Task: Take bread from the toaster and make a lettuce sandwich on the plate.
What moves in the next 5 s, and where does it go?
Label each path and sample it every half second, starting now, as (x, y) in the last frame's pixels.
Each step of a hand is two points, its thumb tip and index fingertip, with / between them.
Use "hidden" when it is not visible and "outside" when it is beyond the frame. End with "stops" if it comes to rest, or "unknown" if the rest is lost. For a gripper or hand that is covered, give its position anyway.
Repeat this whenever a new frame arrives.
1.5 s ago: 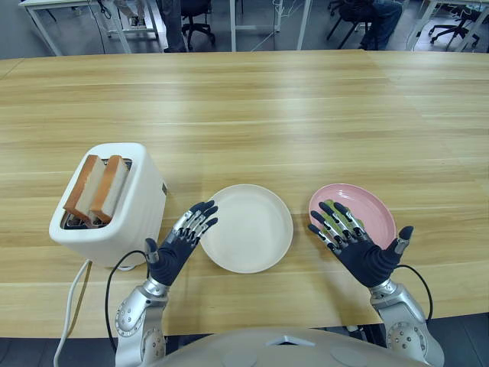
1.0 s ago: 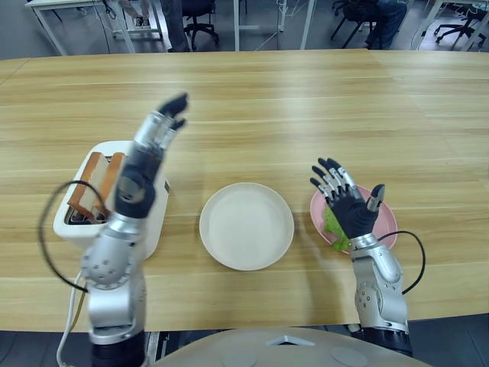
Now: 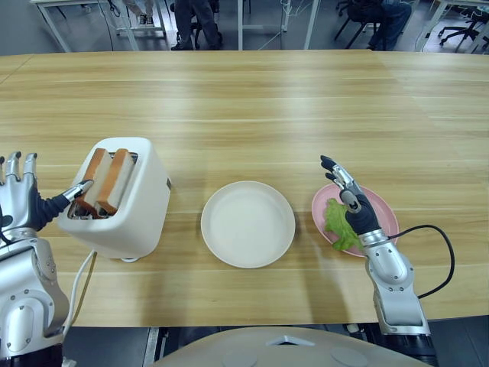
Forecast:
bread slice: (96, 184) (96, 183) (95, 183) (95, 181) (91, 170) (73, 133) (131, 101) (213, 177) (240, 222) (259, 226) (265, 232)
green lettuce leaf: (346, 225) (346, 225) (346, 224) (346, 224) (348, 225) (351, 227) (350, 225) (351, 216) (346, 214) (337, 209) (319, 201)
beige plate: (248, 224) (248, 224) (248, 224) (248, 224) (249, 224) (250, 223) (250, 222) (251, 222) (254, 226) (264, 229) (266, 229)
left robot hand: (92, 181)/(34, 154) (94, 180)/(50, 157) (95, 178)/(65, 161) (96, 176)/(78, 162) (88, 162)/(71, 151) (58, 125)/(38, 117) (114, 94)/(95, 80) (205, 164)/(196, 153) (230, 206)/(224, 197) (254, 208)/(249, 183) (271, 224)/(267, 186)
right robot hand: (343, 194)/(321, 157) (342, 196)/(320, 157) (341, 197)/(320, 158) (340, 198)/(319, 158) (339, 205)/(326, 163) (349, 225)/(357, 185) (351, 237)/(356, 204) (354, 228)/(356, 209) (354, 223)/(352, 210) (341, 207)/(340, 195) (324, 198)/(323, 187)

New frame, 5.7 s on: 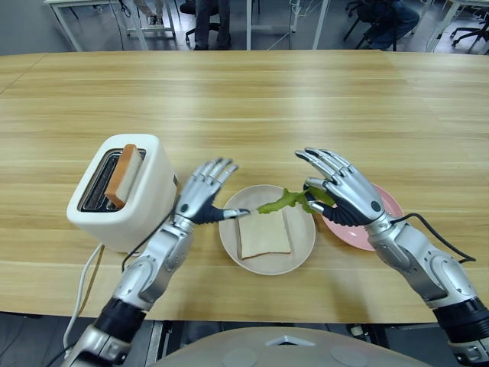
bread slice: (126, 178) (125, 178) (124, 181) (122, 181) (120, 181) (120, 175) (125, 168) (123, 162) (132, 135) (226, 192) (256, 215)
green lettuce leaf: (300, 200) (279, 222) (274, 230) (278, 239) (283, 249) (270, 251) (257, 231) (261, 228) (265, 227) stops
left robot hand: (250, 212)/(238, 166) (181, 171)/(129, 103) (160, 178)/(120, 141) (143, 178)/(120, 152) (122, 173)/(115, 150) (121, 162)/(115, 139) (125, 154)/(118, 129) (117, 146)/(111, 119) (122, 119)/(117, 83) (226, 171)/(236, 148) (260, 193)/(273, 177)
right robot hand: (307, 196)/(306, 184) (287, 216)/(284, 205) (281, 224)/(278, 214) (285, 233)/(281, 221) (291, 242)/(287, 229) (275, 238)/(271, 227) (263, 219)/(258, 206) (258, 232)/(250, 198) (266, 206)/(261, 156) (304, 237)/(298, 167) (293, 275)/(280, 206)

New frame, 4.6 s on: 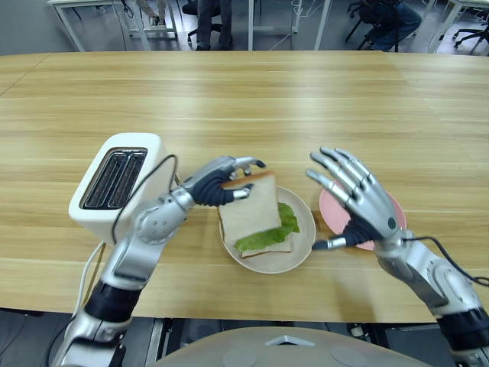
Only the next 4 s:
bread slice: (264, 232) (264, 232) (263, 232) (262, 232) (262, 228) (264, 226) (263, 226) (263, 215) (248, 180)
bread slice: (249, 208) (258, 217) (263, 224) (257, 225) (256, 221) (261, 218) (260, 218) (260, 208) (246, 174)
green lettuce leaf: (267, 227) (266, 227) (265, 227) (261, 225) (259, 221) (262, 219) (261, 219) (261, 209) (247, 175)
beige plate: (267, 229) (267, 229) (266, 228) (265, 227) (264, 224) (266, 223) (265, 223) (266, 212) (251, 177)
left robot hand: (252, 186)/(265, 166) (262, 195)/(275, 180) (268, 202)/(280, 191) (259, 197)/(267, 174) (237, 179)/(240, 120) (216, 224)/(223, 181) (231, 285)/(237, 279) (241, 266)/(247, 256) (236, 219)/(241, 211)
right robot hand: (313, 246)/(306, 172) (288, 283)/(273, 215) (268, 309)/(246, 247) (263, 292)/(244, 240) (271, 245)/(257, 204) (293, 230)/(285, 208) (295, 294)/(288, 291) (279, 274)/(274, 269) (265, 221)/(261, 216)

